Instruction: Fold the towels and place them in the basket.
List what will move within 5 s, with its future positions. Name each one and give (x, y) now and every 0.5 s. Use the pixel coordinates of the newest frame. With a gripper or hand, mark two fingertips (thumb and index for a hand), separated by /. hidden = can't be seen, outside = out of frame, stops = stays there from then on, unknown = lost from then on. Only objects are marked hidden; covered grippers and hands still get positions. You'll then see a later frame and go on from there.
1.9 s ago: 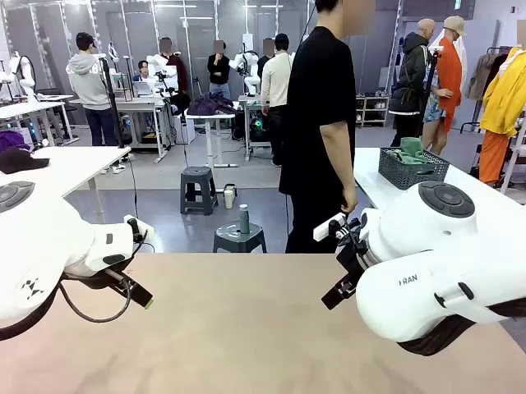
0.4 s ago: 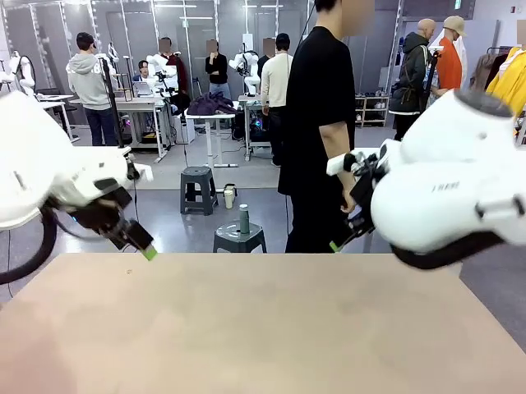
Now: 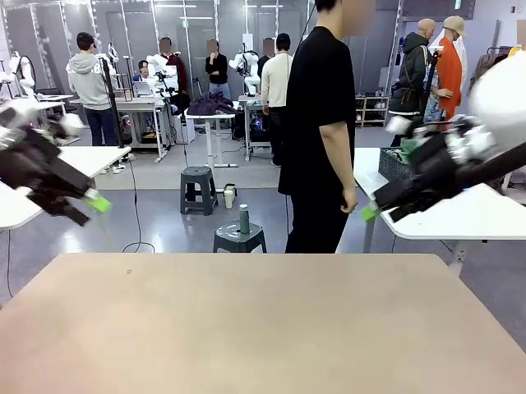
dark plastic basket: (413, 169) (413, 169) (413, 169) (409, 162) (407, 151) (414, 126) (419, 105) (421, 98) (419, 131) (428, 183) (482, 197)
green towel: (411, 153) (411, 153) (411, 153) (406, 145) (403, 137) (405, 127) (396, 128) (369, 148) (367, 149) hidden hidden
hand on the left: (343, 208)/(346, 213) (343, 205)/(347, 209) (392, 167)/(390, 173) (409, 156)/(407, 165) (423, 143)/(423, 155) (425, 121)/(428, 132) (427, 102)/(433, 111) (429, 95)/(435, 103) (432, 123)/(439, 132) (446, 167)/(456, 177) (438, 197)/(435, 206)
hand on the right: outside outside outside outside outside outside outside (392, 93)/(397, 98) (401, 116)/(405, 121) outside (455, 171)/(470, 168)
robot's left gripper: (109, 212)/(92, 223) outside outside outside stops
robot's right gripper: (389, 220)/(362, 217) (488, 236)/(485, 209) outside stops

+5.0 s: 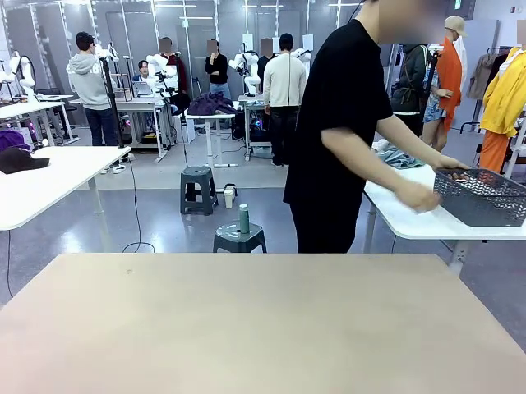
white towel: (381, 149) (381, 149) (381, 149) (381, 149) (381, 149) (381, 149) (382, 140) (385, 121) (365, 152) (281, 199) (274, 227)
hand on the left: (438, 197)/(435, 206) (284, 226)/(290, 232) (320, 228)/(327, 232) (336, 227)/(338, 231) (340, 212)/(338, 218) (343, 188)/(340, 195) (341, 184)/(340, 190) (353, 160)/(351, 169) (360, 133)/(359, 141) (283, 168)/(275, 177) (229, 201)/(228, 209)
hand on the right: (455, 171)/(470, 168) (462, 159)/(457, 168) (399, 168)/(395, 175) (371, 162)/(369, 168) (372, 151)/(373, 154) (375, 145)/(383, 140) (379, 128)/(384, 124) (387, 101)/(390, 97) (360, 113)/(365, 114) (318, 161)/(318, 170) (310, 193)/(309, 201)

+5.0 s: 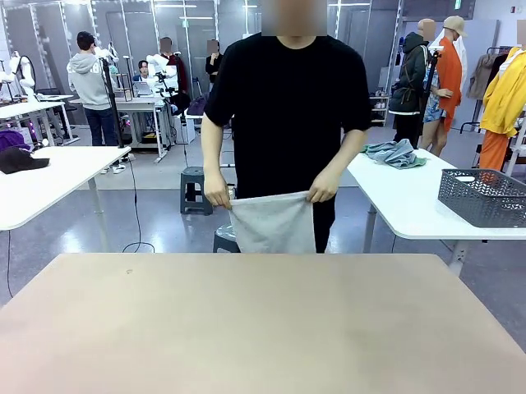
white towel: (274, 227) (259, 201) (244, 274) (235, 319) stops
hand on the left: (229, 201)/(228, 209) (202, 163)/(200, 171) (189, 225)/(187, 236) (184, 265)/(180, 277) (209, 255)/(207, 263) (254, 230)/(259, 233) (283, 225)/(282, 233) (319, 208)/(319, 213) (347, 186)/(345, 190) (367, 165)/(362, 170) (368, 154)/(363, 160)
hand on the right: (310, 193)/(309, 201) (320, 168)/(317, 176) (307, 226)/(305, 237) (298, 263)/(298, 275) (309, 252)/(314, 262) (319, 223)/(326, 229) (314, 203)/(317, 210) (334, 171)/(339, 174) outside outside outside
robot's left gripper: outside outside outside outside outside outside outside outside (42, 280)/(54, 253) (68, 314)/(82, 278) (69, 314)/(83, 279)
robot's right gripper: outside outside outside outside outside outside outside (496, 228)/(496, 231) (411, 249)/(412, 282) (388, 273)/(394, 315) (386, 271)/(393, 314)

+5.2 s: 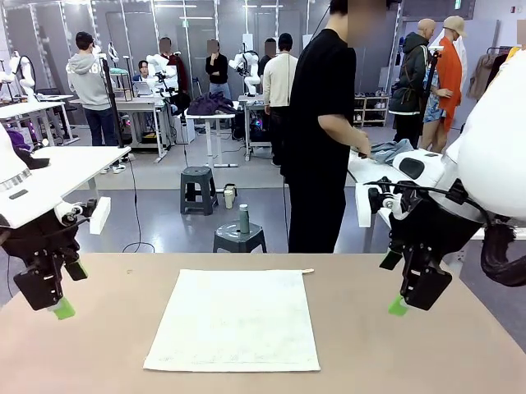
green towel: (364, 149) (380, 123) (376, 120) (369, 155) (370, 152) (369, 154) (376, 159) (387, 166) (399, 173) (394, 174) (387, 175)
hand on the left: (367, 152)/(362, 158) (373, 149)/(368, 155) (384, 135)/(382, 143) (396, 123)/(392, 135) (395, 117)/(394, 129) (396, 116)/(394, 129) (396, 128)/(394, 140) (397, 145)/(396, 155) (398, 162)/(398, 170) (404, 165)/(406, 174) (410, 167)/(413, 176)
hand on the right: outside (379, 106)/(383, 102) (375, 101)/(382, 97) (375, 122)/(383, 119) outside outside outside outside outside outside outside
robot's left gripper: (70, 315)/(85, 280) (117, 354)/(137, 313) (138, 365)/(156, 325) (145, 379)/(161, 339) (149, 389)/(163, 350) (149, 392)/(163, 352) (153, 385)/(161, 363) (154, 379)/(160, 361) (157, 371)/(158, 367) (153, 371)/(155, 367) (157, 345)/(159, 341)
robot's right gripper: (386, 271)/(393, 313) (352, 296)/(364, 343) (327, 318)/(340, 363) (313, 343)/(321, 387) (304, 356)/outside (305, 356)/outside (305, 357)/(307, 392) (303, 358)/(303, 383) (304, 372)/(304, 377) (302, 358)/(302, 360) (301, 338)/(301, 339)

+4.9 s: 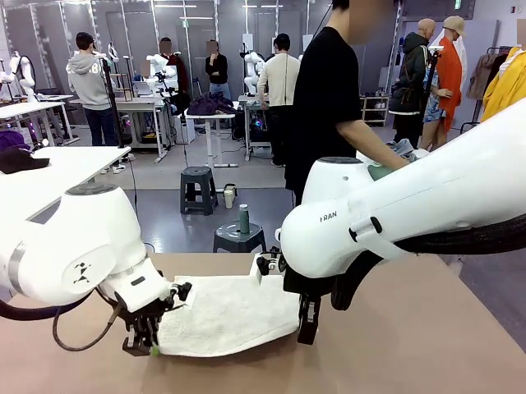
white towel: (233, 316) (233, 314) (231, 312) (235, 308) (236, 302) (237, 299) stops
green towel: (386, 175) (388, 175) hidden hidden hidden hidden hidden hidden (409, 203) (414, 207) (415, 208)
hand on the left: (410, 166)/(413, 175) (408, 170)/(412, 179) outside outside outside outside outside outside (416, 199)/(410, 209) (425, 205)/(421, 216) (381, 211)/(379, 220)
robot's left gripper: (156, 352)/(157, 348) (157, 346)/(158, 342) (159, 338)/(160, 334) (173, 297)/(174, 294) (182, 287)/(183, 284) (183, 281)/(183, 278) (184, 281)/(184, 273) (187, 278)/(188, 265) (187, 272)/(188, 249) (187, 274)/(188, 250) (184, 264)/(182, 241)
robot's right gripper: (301, 338)/(301, 340) (301, 339)/(301, 339) (298, 328)/(298, 328) (291, 306)/(291, 306) (295, 290)/(295, 290) (293, 286)/(293, 286) (295, 281)/(294, 282) (295, 266)/(291, 284) (295, 253)/(291, 272) (295, 252)/(290, 272) (295, 249)/(288, 268)

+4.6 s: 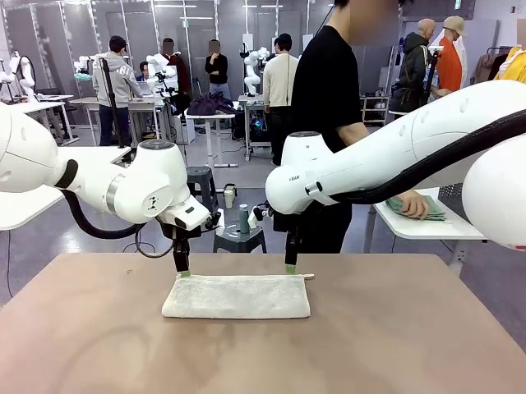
blue-gray towel: hidden hidden hidden (398, 154) (398, 154) (391, 140) (382, 131) (374, 129) (366, 128) (360, 136) (356, 144)
hand on the left: (427, 206)/(423, 218) (370, 213)/(368, 220) (335, 217)/(335, 222) outside outside outside outside outside (382, 144)/(381, 154) (384, 150)/(384, 159) (379, 150)/(379, 159)
hand on the right: outside outside outside (380, 142)/(387, 140) (382, 140)/(390, 137) (381, 124)/(387, 120) (375, 110)/(382, 104) (370, 105)/(377, 99) (364, 99)/(373, 94) (361, 109)/(368, 107) (354, 124)/(359, 126)
robot's left gripper: (187, 274)/(188, 250) (180, 259)/(175, 236) (126, 262)/(112, 237) (88, 281)/(68, 255) stops
robot's right gripper: (295, 252)/(290, 272) (299, 247)/(289, 266) (323, 252)/(297, 265) (329, 269)/(297, 278) (327, 269)/(296, 277) (330, 286)/(297, 291) (327, 293)/(294, 297) (310, 302)/(305, 302) (310, 300)/(303, 299) (308, 299)/(305, 299) (304, 282)/(302, 282)

